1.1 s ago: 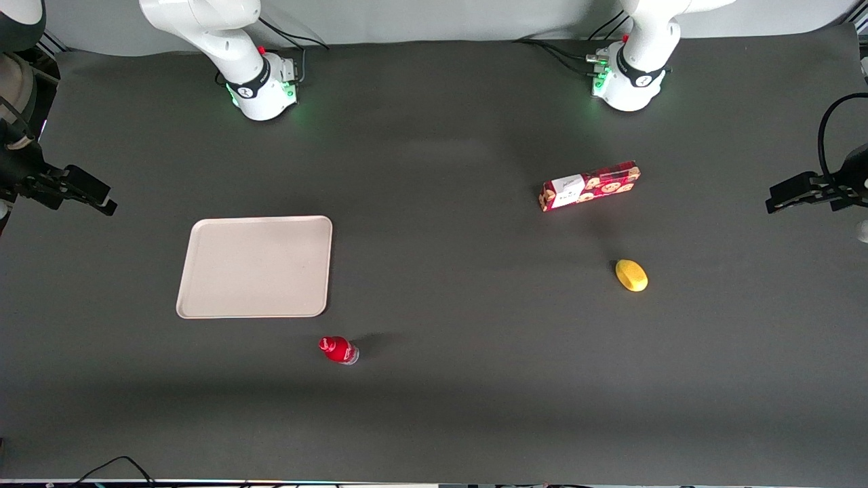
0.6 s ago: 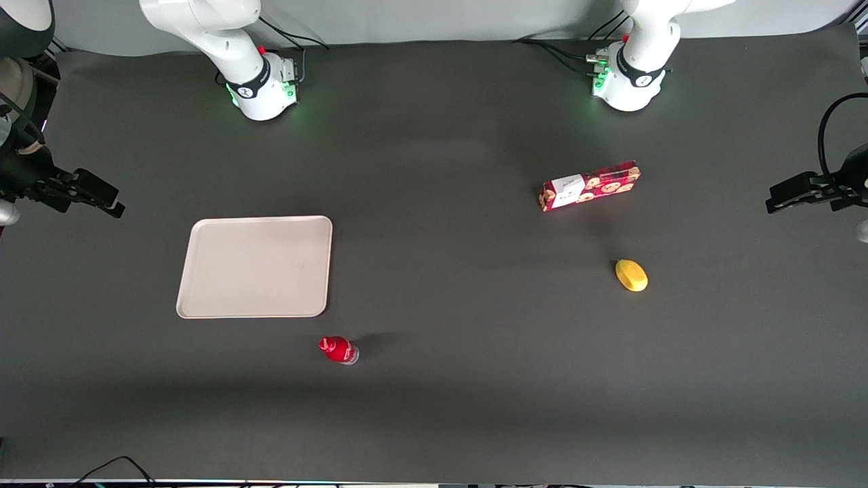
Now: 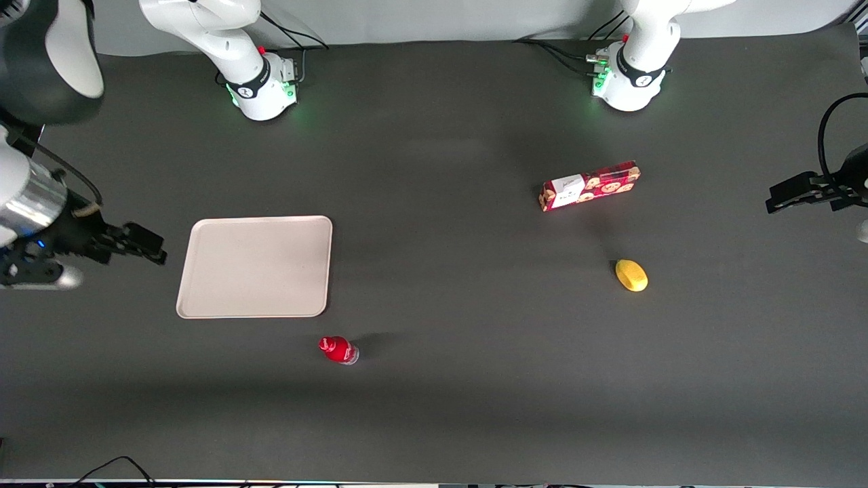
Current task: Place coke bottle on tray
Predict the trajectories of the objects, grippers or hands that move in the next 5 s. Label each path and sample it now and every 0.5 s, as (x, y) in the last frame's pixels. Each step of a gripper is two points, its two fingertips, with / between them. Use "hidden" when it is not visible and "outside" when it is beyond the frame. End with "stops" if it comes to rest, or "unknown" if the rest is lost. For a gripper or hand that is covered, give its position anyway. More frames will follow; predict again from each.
red coke bottle: (339, 351) (339, 351) (339, 351) (339, 351) (339, 351) (339, 351) (339, 352) (327, 346) (289, 323) (217, 281) (180, 261)
gripper: (114, 260)/(165, 261) (206, 310)/(255, 309) (279, 341)/(325, 341) (300, 346)/(342, 346) (305, 345)/(345, 345) (317, 345)/(349, 345) (322, 347)/(340, 347) (321, 347)/(335, 347) (267, 318)/(284, 318) (182, 275)/(198, 273) (158, 253)/(172, 250)

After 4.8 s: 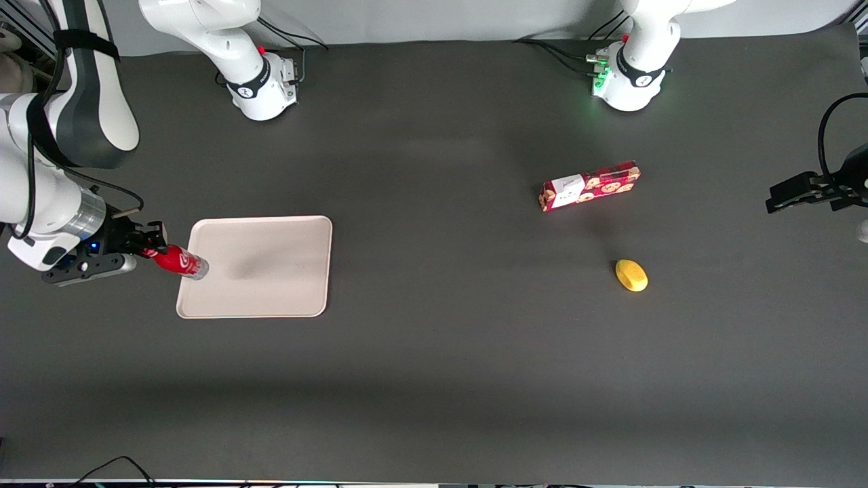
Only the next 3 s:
gripper: (151, 255)/(166, 252) (164, 253)/(177, 250) (163, 258)/(176, 254) (160, 260)/(181, 254) (122, 269)/(164, 260) (88, 257)/(140, 253) (45, 224)/(99, 224)

